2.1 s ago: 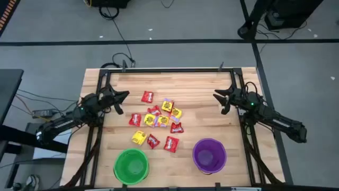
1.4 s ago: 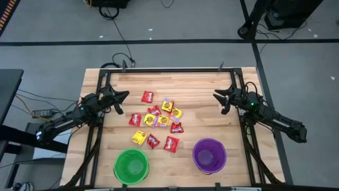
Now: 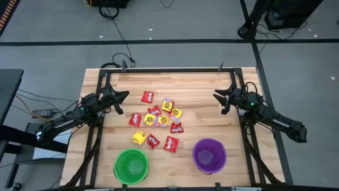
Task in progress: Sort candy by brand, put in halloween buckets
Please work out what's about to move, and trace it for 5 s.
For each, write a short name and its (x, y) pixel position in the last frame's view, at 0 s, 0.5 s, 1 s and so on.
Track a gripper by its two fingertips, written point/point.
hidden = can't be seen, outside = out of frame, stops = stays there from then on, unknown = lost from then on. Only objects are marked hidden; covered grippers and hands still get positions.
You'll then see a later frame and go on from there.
robot's right gripper: (213, 94)/(215, 90) (213, 94)/(215, 90) (213, 94)/(215, 90) (213, 94)/(215, 90) (213, 94)/(215, 90) (213, 94)/(215, 90) (215, 91)/(217, 87) (220, 91)/(220, 86) (192, 87)/(193, 82) (162, 83)/(163, 78) (155, 96)/(155, 91)

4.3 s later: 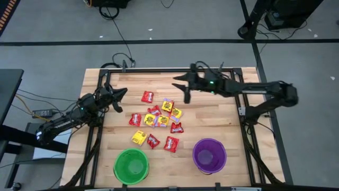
robot's right gripper: (170, 84)/(172, 78) (154, 92)/(155, 87) (162, 97)/(163, 92) (165, 105)/(165, 100) (165, 106)/(166, 102) (166, 107)/(167, 101) (167, 103)/(168, 99) (166, 101)/(166, 101) (164, 104)/(164, 97) (169, 103)/(171, 94) (167, 102)/(170, 95)

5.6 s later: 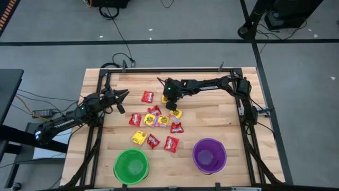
yellow candy packet with purple ends: (166, 98) (162, 103) (166, 110) hidden hidden (207, 152) (207, 154) (207, 156) stops
robot's left gripper: (128, 90)/(130, 92) (128, 90)/(130, 92) (128, 90)/(130, 92) (129, 91)/(130, 92) (129, 91)/(130, 92) (129, 91)/(130, 92) (129, 91)/(130, 92) (129, 91)/(130, 93) (135, 82)/(136, 84) (143, 83)/(146, 86) (144, 86)/(150, 91)
robot's right gripper: (168, 99)/(168, 98) (163, 103)/(163, 102) (183, 118)/(183, 117) (189, 138)/(190, 137) (204, 158)/(205, 156) (219, 151)/(220, 150) (216, 150)/(220, 147) (195, 124)/(197, 120) (187, 86)/(190, 82) (201, 76)/(204, 71) (204, 79)/(207, 74)

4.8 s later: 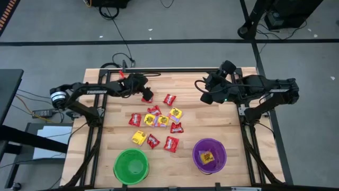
red candy packet: (147, 97) (147, 97) (148, 98) (150, 96) (153, 96) (149, 110) (142, 129) (137, 143) (135, 155) (133, 163) (134, 166)
robot's left gripper: (145, 83)/(150, 88) (143, 90)/(149, 95) (145, 95)/(150, 99) (148, 95)/(151, 96) (151, 92)/(152, 93) (147, 110)/(148, 112) (142, 127)/(143, 129) (136, 139)/(136, 141) (134, 154)/(134, 156) (134, 159)/(135, 160) (132, 159)/(132, 162)
robot's right gripper: (204, 78)/(207, 73) (204, 80)/(207, 75) (204, 80)/(207, 75) (203, 81)/(206, 76) (203, 81)/(206, 76) (203, 81)/(206, 76) (203, 81)/(206, 77) (202, 83)/(205, 79) (202, 84)/(205, 80) stops

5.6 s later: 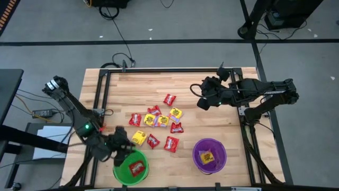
yellow candy packet with purple ends: (163, 121) (163, 121) (163, 121) (163, 121) (163, 121) (163, 121) (163, 121) (163, 121) (163, 121) (163, 118) (170, 114)
robot's left gripper: (137, 144)/(137, 149) (140, 100)/(143, 105) (141, 100)/(144, 104) (142, 101)/(144, 106) (142, 98)/(144, 103) stops
robot's right gripper: (199, 86)/(202, 81) (186, 89)/(188, 84) (173, 101)/(173, 97) (165, 117)/(165, 112) (161, 122)/(161, 119) (164, 121)/(165, 117) (164, 122)/(163, 116) (162, 122)/(162, 115) (164, 124)/(164, 118) (163, 120)/(163, 119) (171, 113)/(171, 112)

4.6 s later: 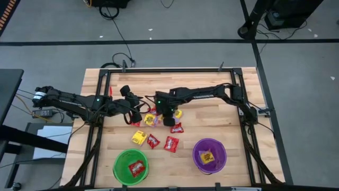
yellow candy packet with purple ends: (164, 118) (172, 114) (192, 124) (205, 134) (208, 147) (206, 156) stops
robot's left gripper: (143, 97)/(145, 103) (143, 97)/(145, 103) (143, 97)/(145, 103) (143, 97)/(145, 103) (143, 97)/(145, 103) (143, 97)/(145, 103) (142, 93)/(144, 98) (148, 89)/(151, 93) (153, 99)/(155, 103) (151, 103)/(154, 111) (151, 107)/(154, 114)
robot's right gripper: (164, 118)/(164, 117) (175, 112)/(175, 112) (196, 122)/(196, 121) (211, 134)/(211, 134) (214, 147)/(215, 147) (211, 149)/(215, 145) (193, 122)/(196, 116) (191, 93)/(194, 88) (200, 94)/(203, 88) stops

